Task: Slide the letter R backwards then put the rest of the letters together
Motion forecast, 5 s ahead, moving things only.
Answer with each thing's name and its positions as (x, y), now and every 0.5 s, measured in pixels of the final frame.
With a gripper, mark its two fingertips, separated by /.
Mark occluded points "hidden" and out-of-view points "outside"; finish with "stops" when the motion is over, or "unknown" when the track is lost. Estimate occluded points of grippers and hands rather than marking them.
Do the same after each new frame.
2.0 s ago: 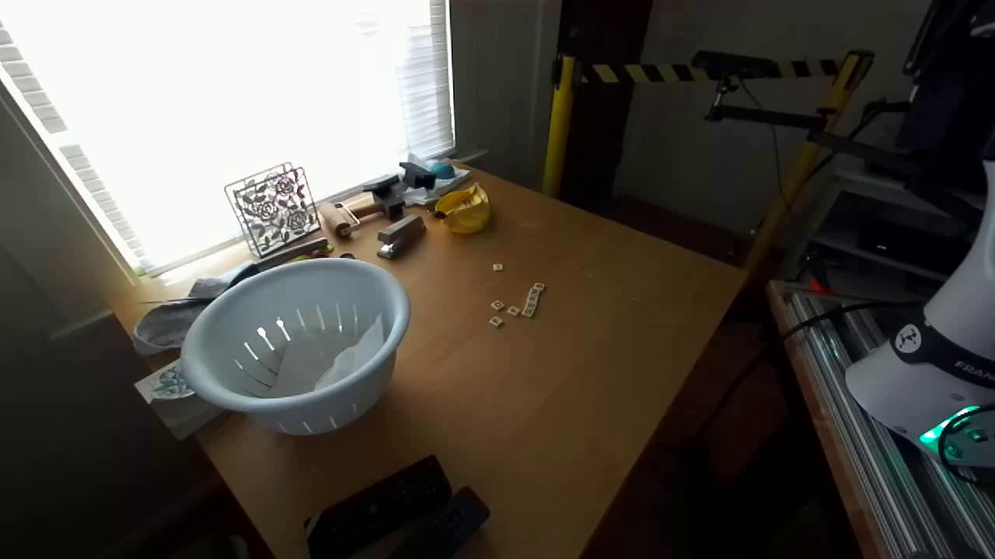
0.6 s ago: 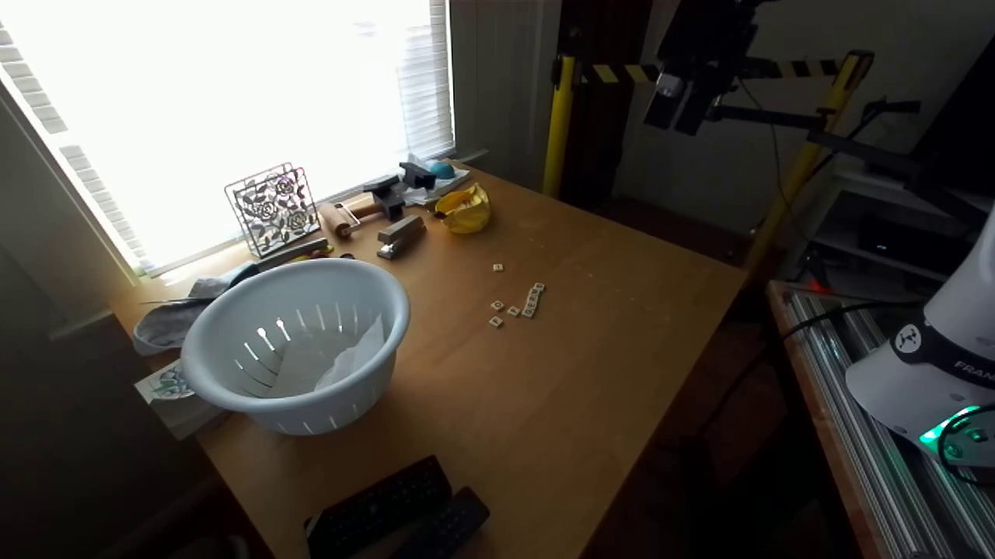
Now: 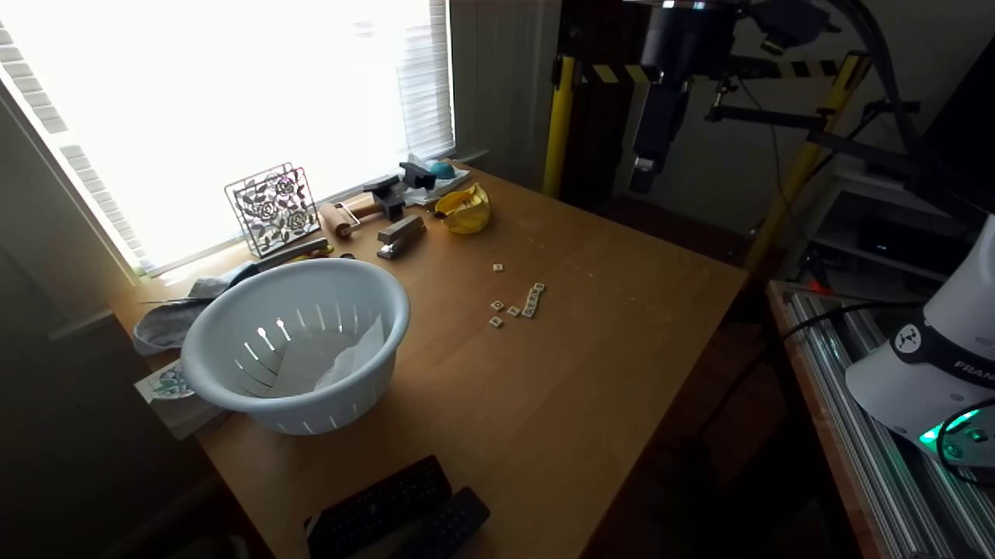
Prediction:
gripper: (650, 169)/(636, 186) (642, 155)/(634, 172) (602, 149)/(590, 164) (575, 197)/(559, 217) (564, 205)/(550, 228) (565, 206)/(550, 228) (559, 221)/(539, 242) (542, 259)/(530, 274) (537, 290)/(535, 291) (530, 293)/(530, 293) (527, 298)/(527, 299)

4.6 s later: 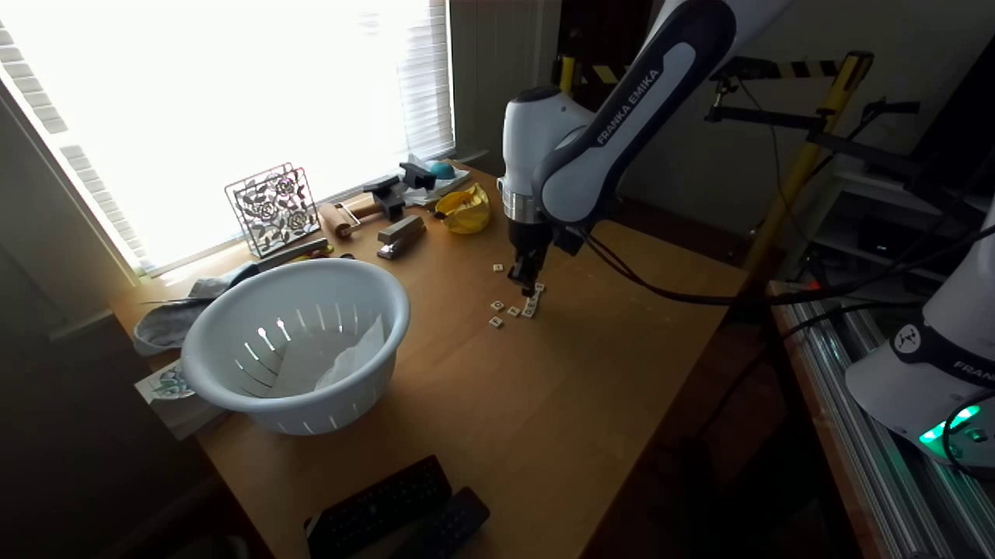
letter R tile: (532, 300) (532, 300) (532, 300) (533, 300) (534, 300) (538, 300) (543, 301) (551, 307) (562, 319) (566, 331) (561, 340)
gripper: (529, 294)/(528, 294) (527, 299)/(527, 299) (529, 297)/(528, 297) (533, 296)/(533, 296) (536, 296)/(535, 296) (539, 296)/(539, 296) (544, 297)/(544, 297) (553, 302)/(553, 302) (563, 312)/(563, 313) (565, 326)/(565, 327) (559, 343)/(559, 343)

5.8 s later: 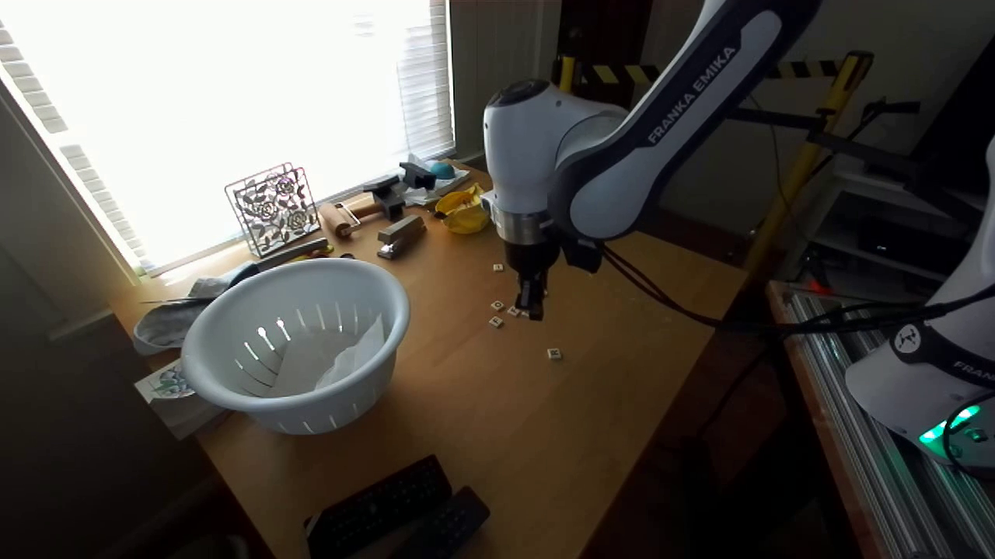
gripper: (536, 317)/(536, 318) (540, 277)/(540, 277) (544, 280)/(544, 281) (547, 287)/(547, 287) (547, 287)/(547, 288) (547, 290)/(547, 290) (546, 292)/(546, 292) (542, 291)/(542, 291) (546, 294)/(546, 294) (543, 298)/(543, 298) (540, 299)/(539, 299)

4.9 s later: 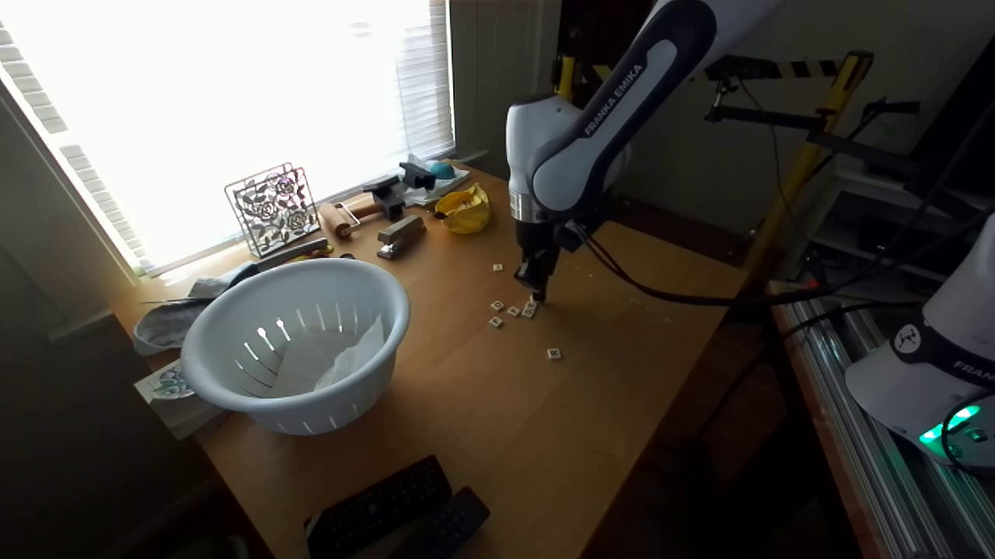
gripper: (540, 299)/(540, 299) (539, 300)/(539, 300) (538, 300)/(538, 300) (537, 301)/(537, 301) (535, 299)/(534, 300) (532, 302)/(532, 302) (527, 304)/(527, 304) (524, 306)/(524, 306) (519, 307)/(519, 308) stops

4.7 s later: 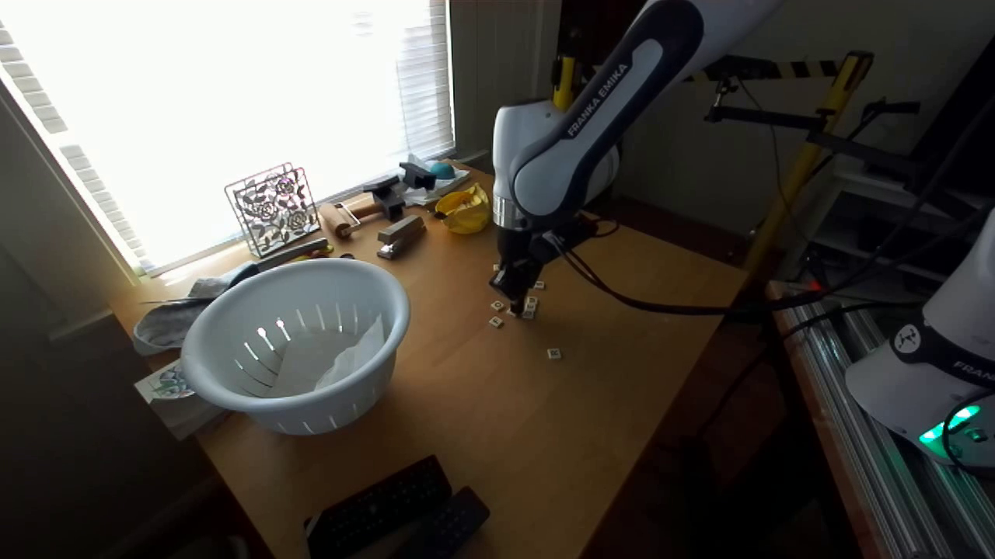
gripper: (518, 311)/(517, 311) (513, 315)/(513, 315) (508, 307)/(508, 307) (514, 284)/(514, 284) (530, 271)/(530, 271) (541, 275)/(541, 276) (545, 280)/(544, 280) (547, 284)/(547, 284) stops

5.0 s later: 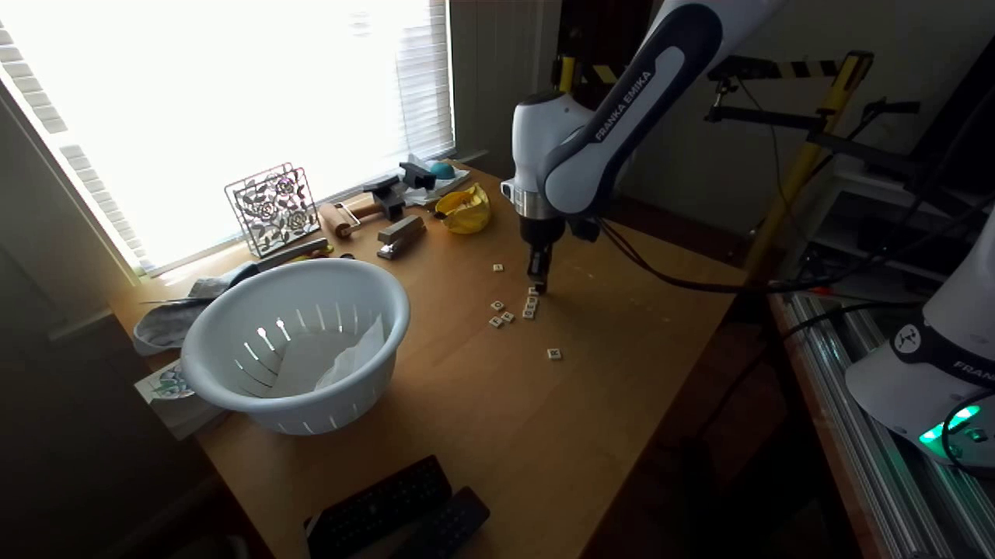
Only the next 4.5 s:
gripper: (542, 290)/(541, 290) (541, 291)/(541, 291) (541, 293)/(540, 293) (541, 294)/(541, 294) (539, 291)/(539, 291) (536, 279)/(534, 288) (538, 267)/(531, 291) (545, 262)/(538, 289) (550, 258)/(544, 286) (554, 252)/(548, 281)

